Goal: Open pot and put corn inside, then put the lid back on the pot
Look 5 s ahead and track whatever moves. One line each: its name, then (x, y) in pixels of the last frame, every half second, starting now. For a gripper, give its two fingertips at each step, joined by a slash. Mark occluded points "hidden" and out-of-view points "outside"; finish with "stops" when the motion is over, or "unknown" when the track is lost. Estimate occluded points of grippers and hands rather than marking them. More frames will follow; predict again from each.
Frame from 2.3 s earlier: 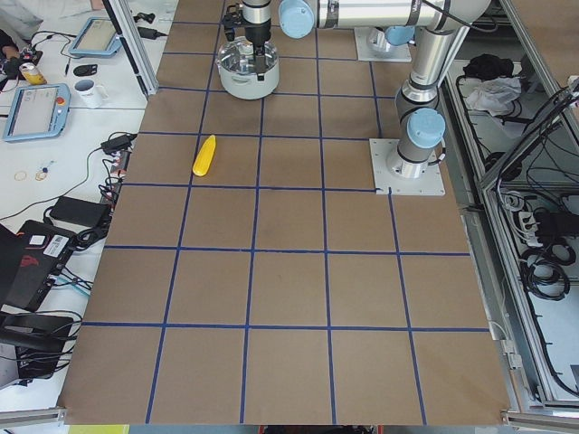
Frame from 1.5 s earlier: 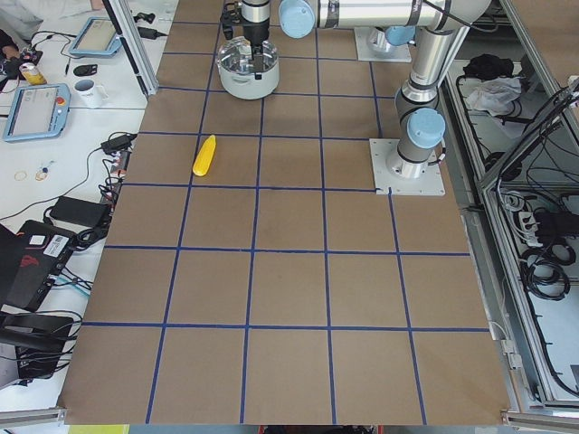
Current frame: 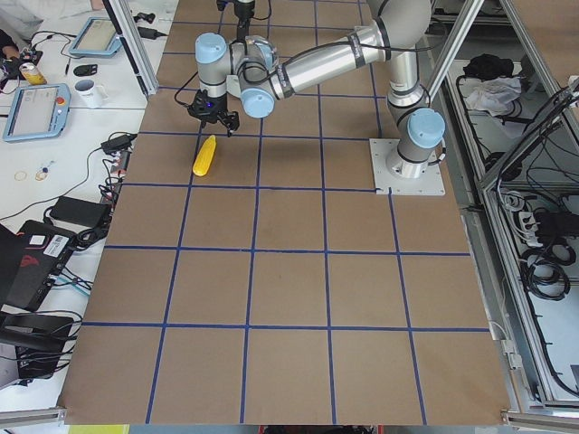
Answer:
yellow corn cob: (204, 156) (204, 156) (204, 156) (204, 156) (204, 155) (203, 154) (203, 154) (201, 119) (203, 85) (219, 71) (235, 56)
glass pot lid: (247, 55) (247, 55) (247, 48) (248, 24) hidden hidden hidden hidden hidden hidden hidden
robot's left gripper: (228, 138)/(205, 131) (223, 153)/(200, 146) (221, 159)/(198, 153) (213, 158)/(190, 151) (213, 159)/(190, 153) (215, 162)/(193, 156) (210, 160)/(199, 157) (205, 138)/(193, 135) (209, 89)/(200, 85) (230, 60)/(222, 56) (244, 52)/(237, 49)
robot's right gripper: (240, 52)/(244, 40) (241, 54)/(245, 43) (241, 54)/(244, 47) (242, 37)/(243, 30) outside outside stops

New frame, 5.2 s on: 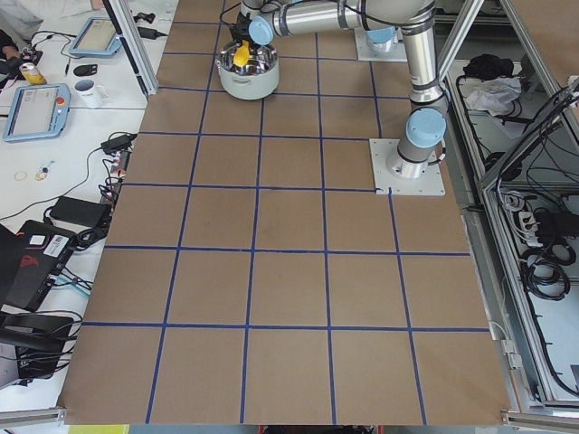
yellow corn cob: (242, 50) (244, 57) (246, 61) (249, 64) (251, 67) stops
robot's left gripper: (246, 56)/(239, 53) (248, 67)/(241, 65) (252, 68)/(238, 64) (254, 56)/(234, 47) (240, 53)/(226, 36) (224, 70)/(216, 49) (232, 78)/(227, 60) (242, 73)/(238, 57) (244, 81)/(243, 64) (248, 87)/(247, 70) (262, 90)/(259, 73)
robot's right gripper: outside outside outside outside outside outside (239, 20)/(241, 14) (238, 37)/(240, 32) (238, 44)/(241, 39) (239, 46)/(242, 41) (241, 48)/(244, 43)

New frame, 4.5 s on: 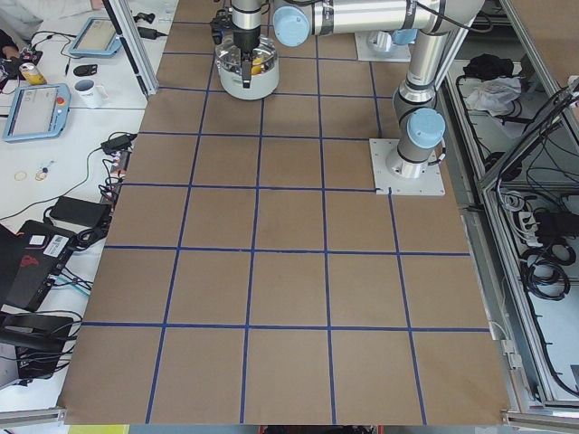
robot's left gripper: (248, 87)/(247, 70) (262, 90)/(259, 73) (265, 93)/(261, 77) (264, 92)/(259, 76) (264, 94)/(259, 77) (263, 95)/(258, 78) (263, 95)/(258, 78) (262, 92)/(257, 75) stops
robot's right gripper: (239, 46)/(242, 41) (241, 48)/(244, 43) (241, 49)/(244, 43) (242, 49)/(245, 44) (242, 49)/(245, 44) (241, 49)/(245, 43) (240, 45)/(245, 36) (250, 4)/outside outside stops

